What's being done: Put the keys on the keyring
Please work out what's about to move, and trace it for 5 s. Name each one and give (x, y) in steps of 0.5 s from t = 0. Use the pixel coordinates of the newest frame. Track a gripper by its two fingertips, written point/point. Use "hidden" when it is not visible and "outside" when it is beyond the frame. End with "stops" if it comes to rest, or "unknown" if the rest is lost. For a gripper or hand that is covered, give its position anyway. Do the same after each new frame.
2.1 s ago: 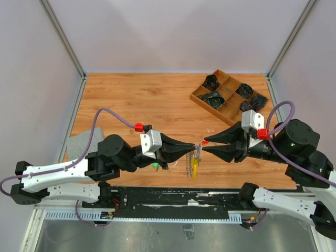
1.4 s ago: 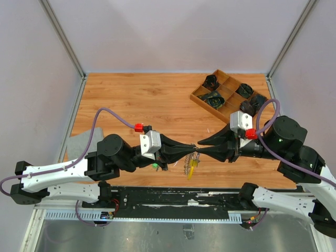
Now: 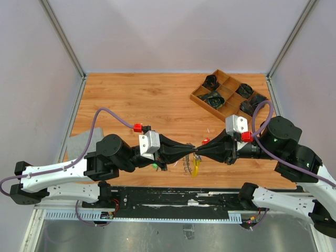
large metal keyring with yellow grip: (192, 163) (194, 163) (196, 162) (199, 166) (202, 169) (204, 169) (203, 165) (199, 160) (195, 155) (193, 152) (193, 152)
key with blue tag: (198, 157) (202, 155) (206, 154) (208, 159) (209, 163) (210, 164) (208, 159) (203, 152) (199, 144) (197, 141) (196, 141)
robot's left gripper: (196, 149)/(196, 149) (196, 148)/(197, 152) (194, 140)/(198, 153) (196, 144)/(202, 159) (203, 147)/(206, 158) (207, 154)/(207, 156) (205, 154)/(205, 154) (199, 148)/(199, 148) (194, 134)/(194, 134) stops
robot's right gripper: (194, 151)/(194, 149) (196, 150)/(196, 150) (203, 149)/(203, 149) (209, 154)/(209, 154) (209, 158)/(209, 158) (209, 158)/(209, 158) (210, 155)/(210, 151) (212, 145)/(215, 137) (206, 131)/(210, 127) (195, 132)/(199, 130) (196, 131)/(196, 131)

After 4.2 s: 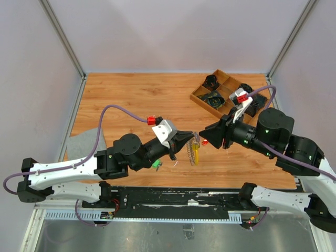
large metal keyring with yellow grip: (193, 152) (193, 152) (192, 152) (192, 152) (193, 153) (193, 159) (194, 164) (195, 164) (196, 166) (198, 168) (200, 168)
key with blue tag: (197, 141) (197, 141) (196, 142) (196, 142) (196, 144) (198, 150) (199, 156) (201, 158) (203, 161) (205, 163) (207, 162)
robot's left gripper: (193, 133)/(193, 133) (194, 133)/(194, 133) (194, 134)/(194, 134) (194, 134)/(194, 134) (194, 135)/(194, 135) (197, 144)/(197, 144) (199, 149)/(199, 149) (199, 148)/(199, 151) (200, 148)/(202, 155) (203, 151)/(204, 156) (206, 155)/(206, 156)
robot's right gripper: (199, 131)/(204, 128) (196, 131)/(196, 131) (198, 131)/(198, 131) (196, 135)/(197, 135) (209, 133)/(214, 127) (200, 149)/(202, 141) (198, 150)/(199, 145) (199, 150)/(199, 150) (202, 156)/(202, 155) (206, 157)/(206, 157) (205, 158)/(205, 158)

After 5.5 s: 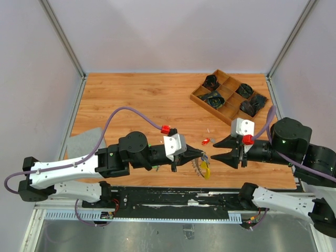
large metal keyring with yellow grip: (201, 166) (198, 165) (196, 166) (200, 165) (202, 164) (199, 165) (194, 163) (189, 159) (184, 163) (183, 159) (184, 156)
key with blue tag: (206, 159) (203, 158) (202, 157) (203, 155) (204, 152) (203, 154) (196, 156) (189, 152) (181, 156) (179, 144) (180, 139)
robot's left gripper: (203, 154)/(203, 154) (201, 151)/(201, 151) (201, 151)/(201, 151) (201, 152)/(201, 152) (201, 151)/(201, 151) (201, 151)/(201, 151) (198, 147)/(198, 147) (184, 143)/(184, 143) (180, 152)/(180, 152) (178, 138)/(181, 139) (165, 122)/(181, 127)
robot's right gripper: (210, 156)/(211, 146) (205, 160)/(207, 148) (202, 158)/(203, 150) (201, 153)/(202, 152) (208, 148)/(208, 147) (208, 149)/(208, 148) (219, 142)/(228, 127) (215, 147)/(232, 132) (220, 153)/(237, 140) (216, 156)/(233, 146) (219, 151)/(238, 142)

